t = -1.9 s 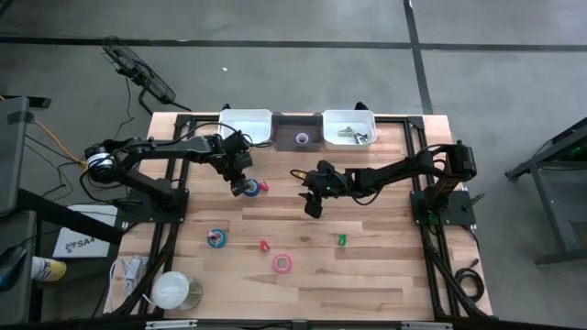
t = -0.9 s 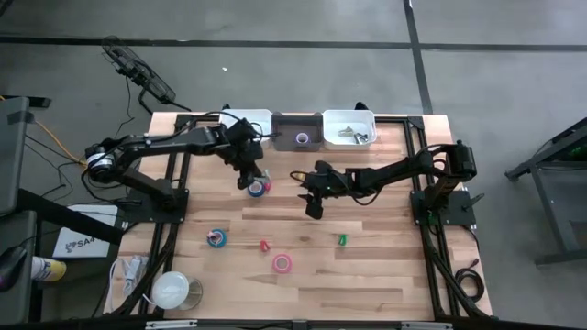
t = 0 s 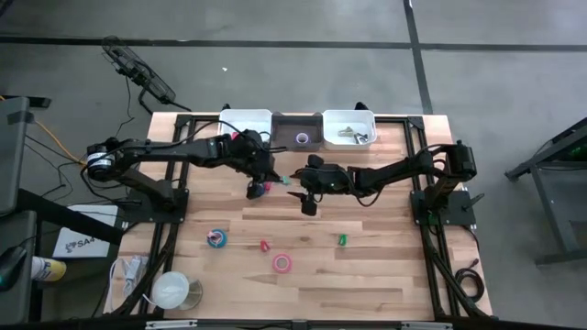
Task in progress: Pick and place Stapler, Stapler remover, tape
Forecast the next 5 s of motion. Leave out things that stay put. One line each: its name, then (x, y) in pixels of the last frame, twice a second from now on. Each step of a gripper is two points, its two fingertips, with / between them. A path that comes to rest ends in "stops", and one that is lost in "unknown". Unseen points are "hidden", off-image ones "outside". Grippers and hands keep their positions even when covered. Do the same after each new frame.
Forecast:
teal staple remover: (284, 181) (287, 179) (288, 180) (300, 162) (312, 144) hidden hidden hidden (340, 138) stops
robot's left gripper: (281, 179)/(281, 179) (283, 178)/(283, 178) (283, 178)/(283, 179) (279, 172)/(278, 180) (261, 165)/(260, 174) (258, 165)/(257, 175) (257, 166)/(256, 175) (250, 169)/(249, 178) (233, 172)/(232, 181) (216, 188)/(213, 197) (214, 210)/(206, 217)
robot's right gripper: (288, 191)/(290, 178) (287, 186)/(288, 178) (287, 181)/(288, 181) (291, 178)/(291, 177) (312, 153)/(312, 152) (321, 135)/(321, 135) (342, 135)/(342, 134) (343, 137)/(344, 135) (344, 137)/(349, 131) (343, 143)/(347, 136) (339, 162)/(342, 154)

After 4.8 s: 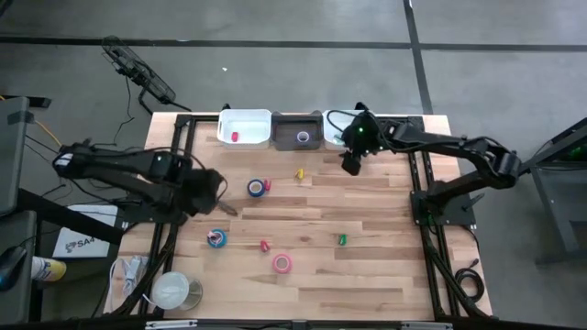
robot's left gripper: (214, 204)/(207, 211) (215, 215)/(207, 221) (220, 223)/(209, 233) (221, 231)/(209, 241) (224, 231)/(213, 242) (219, 229)/(209, 241) (223, 232)/(214, 244) (221, 235)/(216, 242) (218, 238)/(217, 240) (217, 239)/(217, 239) (219, 232)/(219, 232)
robot's right gripper: (340, 154)/(343, 146) (338, 169)/(340, 161) (338, 179)/(340, 171) (338, 184)/(339, 175) stops

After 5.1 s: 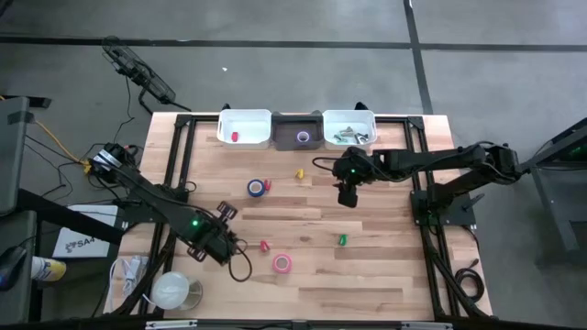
pink staple remover: hidden hidden (292, 199) (307, 191) (308, 191) (307, 191) (307, 191) (308, 186) (315, 170) (331, 148) (345, 130)
robot's left gripper: (224, 229)/(224, 229) (254, 205)/(254, 205) (294, 200)/(294, 200) (307, 189)/(307, 189) (308, 189)/(308, 189) (308, 189)/(308, 189) (308, 188)/(308, 189) (309, 184)/(307, 192) (292, 164)/(291, 175) (259, 168)/(258, 179) (248, 174)/(246, 185)
robot's right gripper: (334, 185)/(335, 176) (317, 187)/(318, 177) (314, 198)/(314, 187) (312, 198)/(312, 187) (312, 195)/(313, 186) (312, 193)/(312, 190) (312, 192)/(312, 192) (312, 189)/(312, 188) (318, 169)/(318, 169) (336, 141)/(336, 141) (349, 135)/(349, 135)

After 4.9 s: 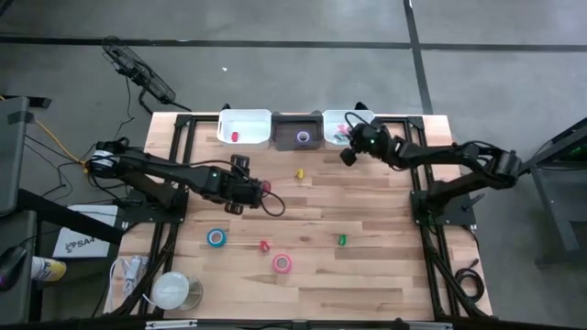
dark blue tape roll: hidden (256, 188) (256, 188) hidden hidden hidden hidden hidden (287, 134) hidden hidden
robot's left gripper: (249, 173)/(248, 184) (247, 178)/(246, 188) (248, 177)/(247, 187) (255, 181)/(252, 191) (257, 188)/(252, 197) (255, 193)/(252, 198) (253, 191)/(252, 192) (267, 178)/(266, 179) (283, 148)/(283, 150) (290, 126)/(290, 128) (286, 129)/(287, 131)
robot's right gripper: (347, 134)/(347, 134) (349, 136)/(351, 135) (347, 138)/(351, 134) (344, 142)/(348, 138) (345, 145)/(348, 140) (345, 145)/(348, 141) (344, 146)/(347, 142) (340, 146)/(343, 141) stops

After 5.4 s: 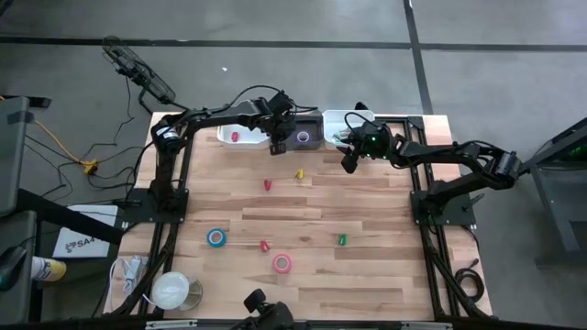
robot's left gripper: (286, 134)/(286, 136) (288, 137)/(288, 140) (287, 138)/(287, 142) (288, 136)/(288, 143) (289, 129)/(290, 137) (286, 131)/(288, 139) (288, 136)/(291, 143) (288, 141)/(289, 143) (281, 130)/(281, 131) (263, 150)/(258, 160) (243, 166)/(237, 178)

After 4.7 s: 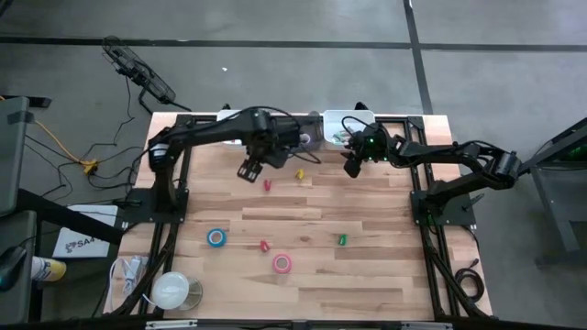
robot's left gripper: (261, 154)/(255, 166) (232, 181)/(227, 193) (219, 207)/(215, 219) (221, 217)/(218, 229) (221, 232)/(217, 245) (217, 237)/(214, 250) (218, 239)/(217, 244) (224, 237)/(224, 238) (247, 216)/(247, 218) (272, 174)/(271, 175) (289, 142)/(289, 144)
robot's right gripper: (341, 153)/(344, 148) (341, 153)/(344, 148) (344, 164)/(345, 158) (346, 189)/(347, 183) (344, 210)/(344, 203) (345, 210)/(346, 203) (347, 221)/(346, 214) (347, 221)/(347, 214) (347, 219)/(347, 212) (347, 215)/(347, 208) (347, 214)/(348, 207)

